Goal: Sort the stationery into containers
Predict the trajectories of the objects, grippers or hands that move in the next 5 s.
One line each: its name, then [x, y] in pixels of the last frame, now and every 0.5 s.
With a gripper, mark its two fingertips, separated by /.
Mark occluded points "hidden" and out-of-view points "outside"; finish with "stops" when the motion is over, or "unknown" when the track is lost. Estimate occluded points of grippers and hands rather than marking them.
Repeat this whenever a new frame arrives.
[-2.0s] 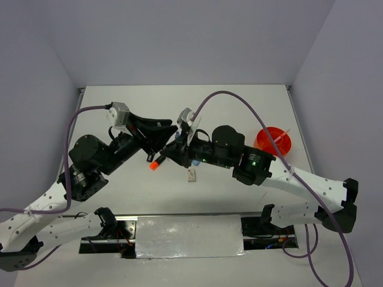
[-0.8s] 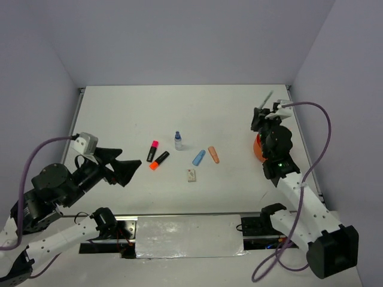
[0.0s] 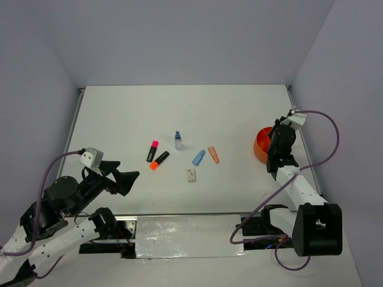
grey-green clear pen: [285, 118] [286, 127] hidden hidden [278, 134] [278, 134] [278, 134] [278, 134] hidden hidden hidden
orange translucent correction tape: [214, 155] [214, 155] [214, 155] [214, 155] [214, 155] [214, 155] [214, 155] [223, 147] [244, 130] [264, 114] hidden
robot's left gripper: [121, 162]/[140, 171] [120, 162]/[138, 171] [119, 162]/[137, 171] [113, 158]/[134, 163] [118, 157]/[141, 160] [120, 157]/[142, 161] [121, 157]/[143, 161] [122, 157]/[144, 162] stops
robot's right gripper: [281, 123]/[283, 124] [280, 130]/[283, 132] [275, 128]/[283, 133] [251, 118]/[265, 121] [211, 150]/[221, 146] [205, 148]/[215, 144] [208, 150]/[217, 146] [210, 150]/[215, 148] [231, 115]/[237, 114] [267, 102]/[273, 103] [275, 111]/[281, 113]

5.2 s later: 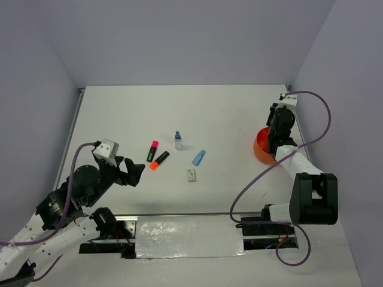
blue translucent correction tape: [199, 158] [199, 158] [199, 158] [199, 158] [199, 158] [205, 150] [218, 136] [231, 122] [244, 115] hidden hidden
robot's right gripper: [276, 113]/[282, 114] [276, 117]/[282, 118] [276, 112]/[285, 115] [224, 110]/[241, 112] [199, 147]/[217, 152] [198, 149]/[210, 154] [205, 152]/[207, 153] [214, 122]/[218, 122] [262, 107]/[267, 107] [275, 105]/[279, 105] [274, 112]/[278, 112]

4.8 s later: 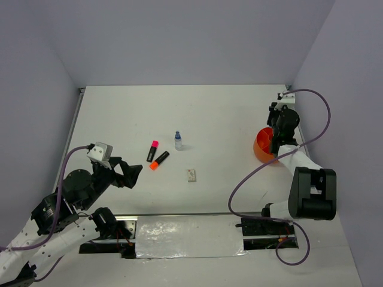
robot's right gripper: [273, 109]/[278, 110] [276, 114]/[280, 115] [276, 115]/[282, 116] [273, 117]/[285, 119] [244, 92]/[267, 93] [184, 132]/[202, 125] [169, 131]/[183, 125] [167, 134]/[176, 129] [174, 138]/[178, 136] [203, 115]/[208, 114] [311, 124]/[316, 129]

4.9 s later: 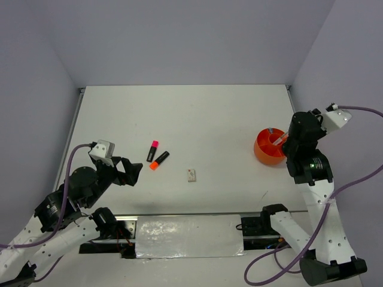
robot's left gripper: [122, 157]/[143, 163] [122, 157]/[142, 164] [122, 158]/[142, 164] [122, 157]/[143, 164] [122, 157]/[143, 163] [110, 158]/[133, 157] [115, 157]/[138, 158] [116, 155]/[139, 157] stops
robot's right gripper: [307, 118]/[312, 123] [311, 138]/[315, 143] [300, 134]/[304, 139] [297, 138]/[300, 142] [289, 130]/[302, 146] [231, 121]/[253, 121] [186, 174]/[194, 155] [188, 182]/[191, 165] [190, 176]/[192, 166] [239, 133]/[250, 136] [262, 140]/[272, 147]

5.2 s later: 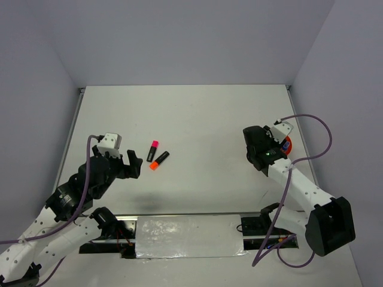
black highlighter with orange cap: [159, 160] [159, 160] [159, 160] [159, 160] [159, 160] [159, 160] [161, 163] [166, 165] [189, 161] [198, 160] [224, 144]
robot's left gripper: [120, 155]/[142, 159] [123, 155]/[145, 160] [124, 155]/[145, 160] [130, 157]/[151, 161] [154, 161]/[172, 165] [154, 157]/[171, 161] [154, 161]/[165, 164] [163, 168]/[168, 170] [187, 165]/[192, 168] [190, 165]/[195, 169] [169, 152]/[190, 159]
robot's right gripper: [266, 140]/[275, 147] [267, 141]/[275, 147] [264, 138]/[278, 149] [240, 130]/[260, 139] [222, 151]/[242, 148] [219, 163]/[237, 157] [217, 165]/[235, 159] [214, 161]/[230, 157] [201, 155]/[212, 157] [197, 154]/[197, 154] [239, 131]/[241, 132]

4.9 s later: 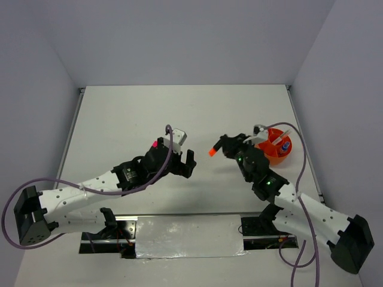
black highlighter with orange cap: [218, 145] [255, 136] [269, 133] [267, 132] hidden hidden [267, 135] stops
black highlighter with pink cap: [152, 151] [152, 151] hidden hidden [152, 151] [154, 150] [168, 136] [177, 129] [177, 129] [176, 133] [172, 148]
robot's left gripper: [176, 153]/[196, 162] [151, 156]/[173, 162] [149, 161]/[170, 167] [147, 158]/[168, 163] [138, 149]/[158, 148] [141, 154]/[159, 153] [152, 150]/[152, 150] [146, 157]/[163, 157] [164, 125]/[182, 122] [171, 127]/[174, 127] [168, 143]/[173, 142]
robot's right gripper: [223, 136]/[225, 137] [268, 128]/[270, 129] [276, 125]/[278, 126] [272, 122]/[276, 124] [264, 113]/[282, 123] [230, 127]/[250, 126] [222, 134]/[239, 131] [211, 139]/[226, 138] [215, 138]/[231, 139] [215, 139]/[231, 139] [209, 150]/[223, 152]

